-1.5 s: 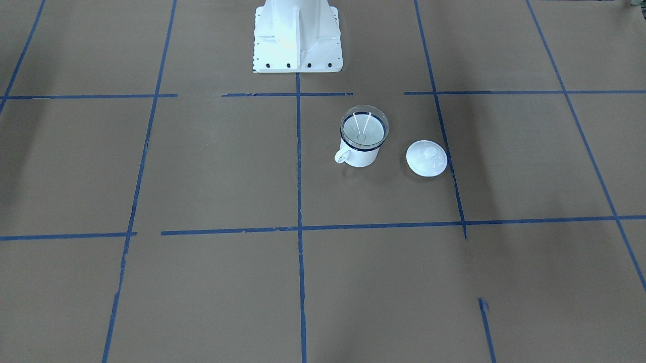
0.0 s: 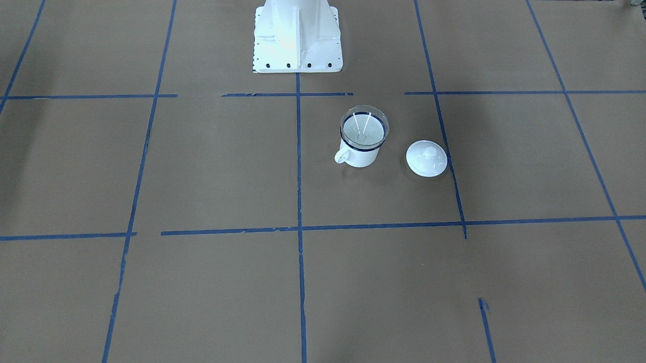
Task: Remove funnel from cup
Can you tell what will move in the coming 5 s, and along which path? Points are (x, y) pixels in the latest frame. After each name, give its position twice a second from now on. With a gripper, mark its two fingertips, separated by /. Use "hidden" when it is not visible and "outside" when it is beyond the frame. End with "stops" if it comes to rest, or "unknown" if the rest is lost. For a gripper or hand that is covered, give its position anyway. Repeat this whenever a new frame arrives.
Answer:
clear plastic funnel: (363, 131) (363, 131) (363, 131) (363, 131) (363, 131) (363, 131) (363, 131) (365, 128) (370, 139) (377, 169) (385, 200)
robot's left gripper: outside outside/(619, 153) (511, 171)/(470, 159) (404, 150)/(365, 149) (368, 134)/(331, 138) (361, 131)/(327, 136) (350, 134)/(335, 135) (342, 132)/(341, 132) (351, 112)/(349, 112) (369, 119)/(368, 119) (374, 189)/(373, 189)

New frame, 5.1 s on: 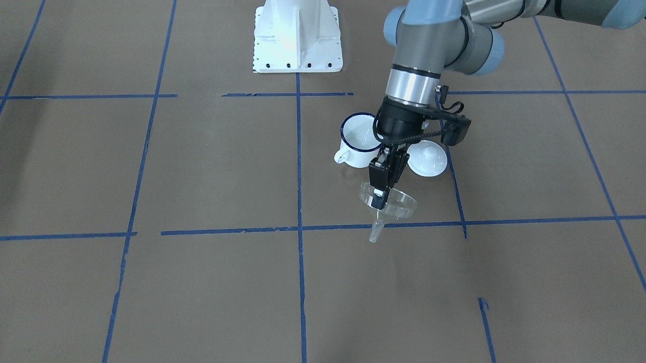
clear plastic funnel: (387, 207) (408, 242) (424, 270) (426, 274) stops
robot's left gripper: (378, 207)/(377, 208) (411, 263)/(411, 264) (427, 278)/(426, 279) (429, 278)/(428, 282) (429, 260)/(413, 274) (431, 216)/(397, 221) (486, 160)/(445, 160) (487, 138)/(450, 138) (454, 145)/(421, 146) (445, 154)/(412, 156) (446, 155)/(414, 157)

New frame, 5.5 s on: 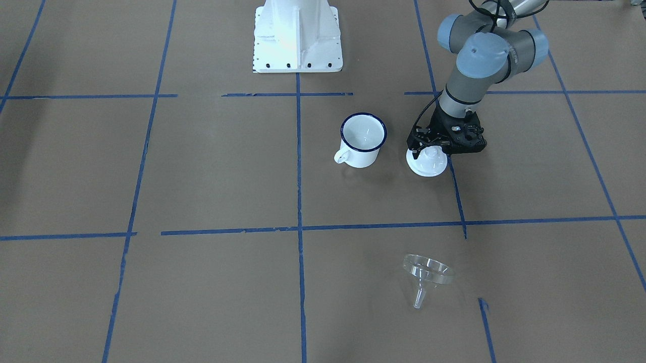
white round lid: (427, 158) (427, 158) (427, 158) (426, 158) (420, 145) (409, 117) (395, 115) (381, 123) (367, 130) stops
robot's left gripper: (443, 156)/(416, 157) (441, 155)/(416, 156) (441, 154)/(417, 156) (435, 155)/(422, 156) (435, 147)/(422, 148) (428, 113)/(413, 115) (385, 106)/(370, 109) (371, 126)/(357, 129) stops

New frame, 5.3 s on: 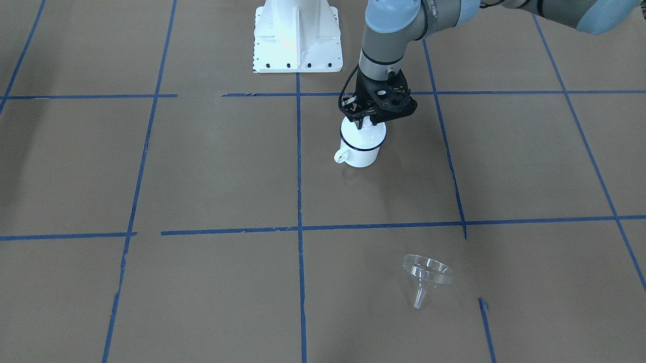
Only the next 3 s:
robot's left gripper: (372, 124)/(359, 127) (379, 122)/(354, 128) (408, 117)/(370, 119) (540, 132)/(495, 124) outside/(635, 127) outside outside

